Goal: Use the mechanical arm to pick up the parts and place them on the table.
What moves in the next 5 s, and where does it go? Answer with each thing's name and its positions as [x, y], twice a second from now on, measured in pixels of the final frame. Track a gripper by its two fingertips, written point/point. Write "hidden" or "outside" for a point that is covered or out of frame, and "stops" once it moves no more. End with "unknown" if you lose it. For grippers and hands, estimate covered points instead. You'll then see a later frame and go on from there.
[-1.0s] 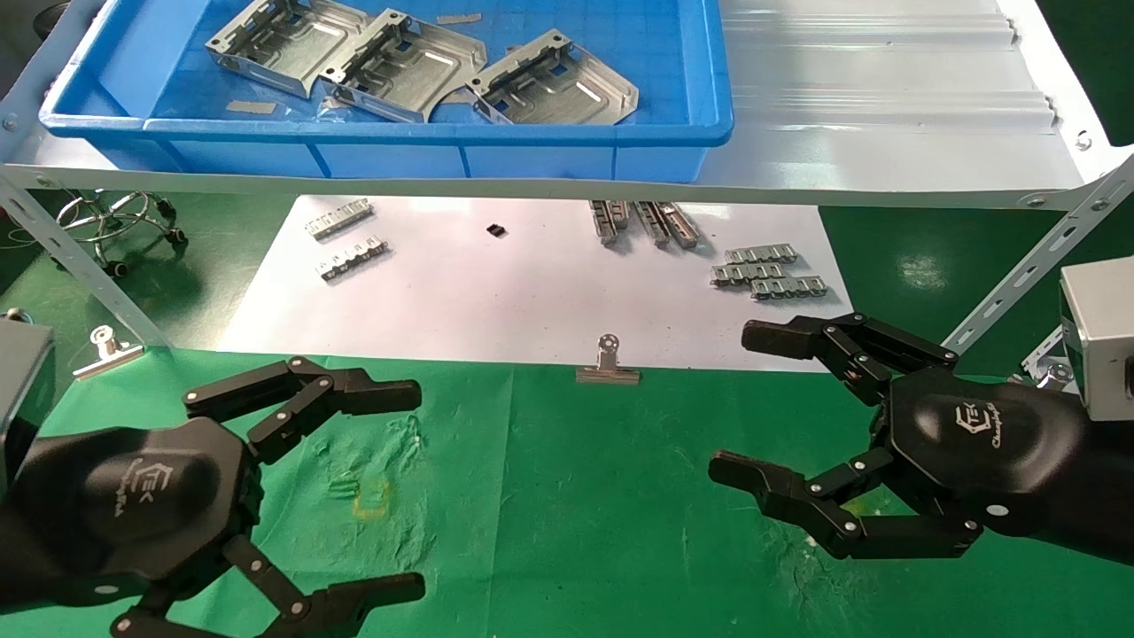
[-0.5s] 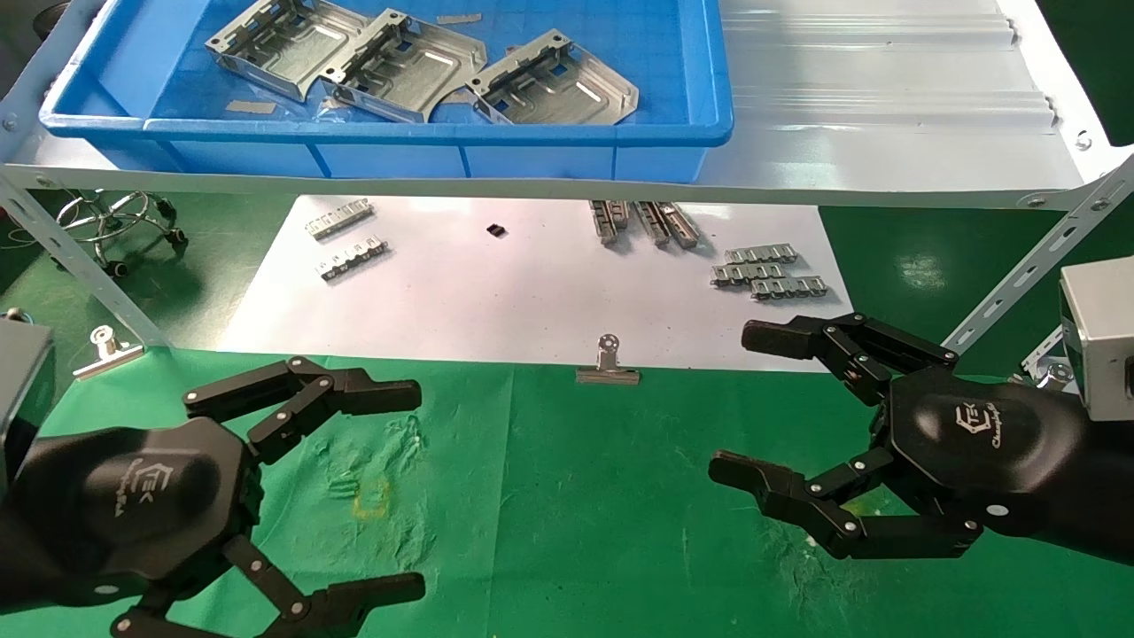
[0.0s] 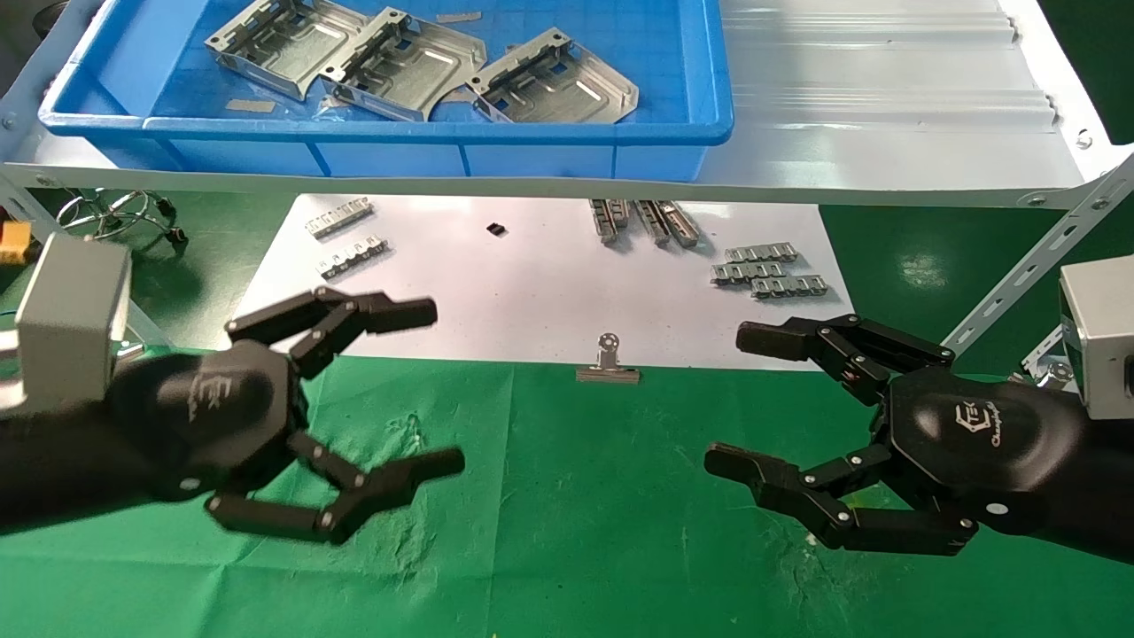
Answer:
stamped metal bracket: [404, 66] [404, 66] [404, 66] [404, 66] [404, 66] [396, 62] [395, 67] [403, 98] [411, 129] [384, 362] [358, 545]
left gripper: [436, 310]/[462, 459] [408, 66]/[468, 147] [381, 45]/[445, 115] [354, 24]/[421, 82] [331, 11]/[400, 55] [336, 12]/[380, 36] [364, 21]/[380, 37] [388, 31]/[404, 51] [411, 41]/[427, 66] [406, 279]/[409, 307] [396, 470]/[389, 499]
right gripper: [737, 335]/[705, 457] [718, 351]/[695, 431] [712, 361]/[697, 416] [707, 371]/[699, 401] [703, 378]/[700, 392] stops

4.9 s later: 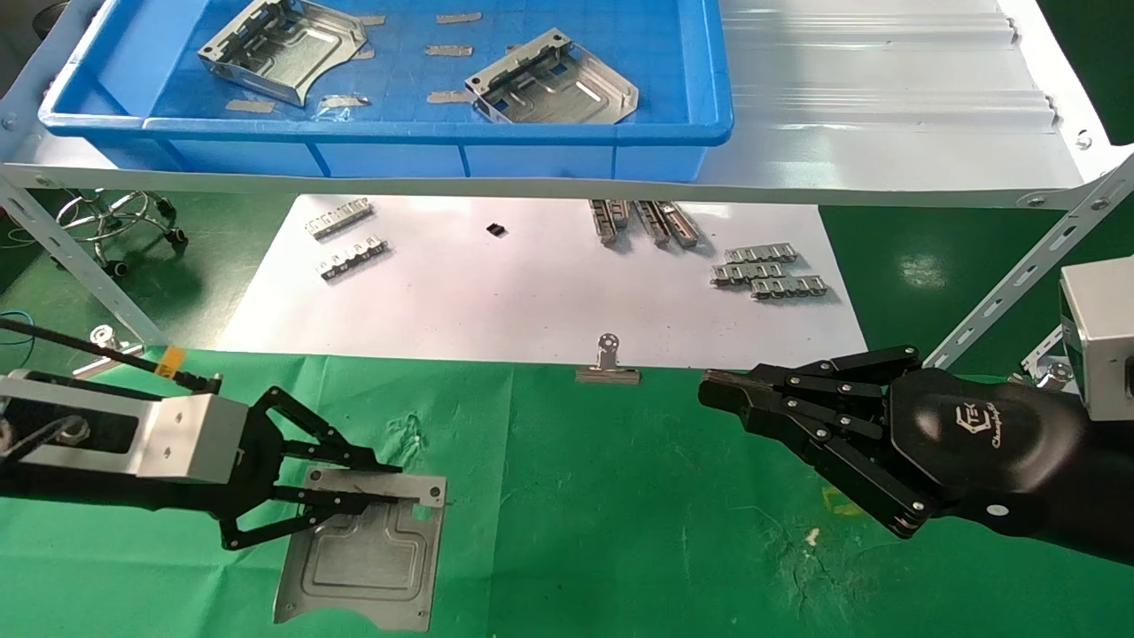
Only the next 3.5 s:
stamped metal bracket: [363, 548] [354, 532] [365, 514] stops
left gripper: [402, 470]/[395, 500] [387, 464]/[382, 490] [393, 449]/[390, 473] [395, 441]/[393, 475] [416, 419]/[412, 490] [438, 420]/[436, 540] [443, 405]/[446, 543] [437, 393]/[443, 549]
right gripper: [703, 378]/[700, 392] [703, 378]/[700, 392] [703, 378]/[700, 392] [703, 378]/[700, 392] [704, 376]/[699, 394] [705, 370]/[695, 404] [718, 352]/[697, 432] [734, 337]/[704, 457]

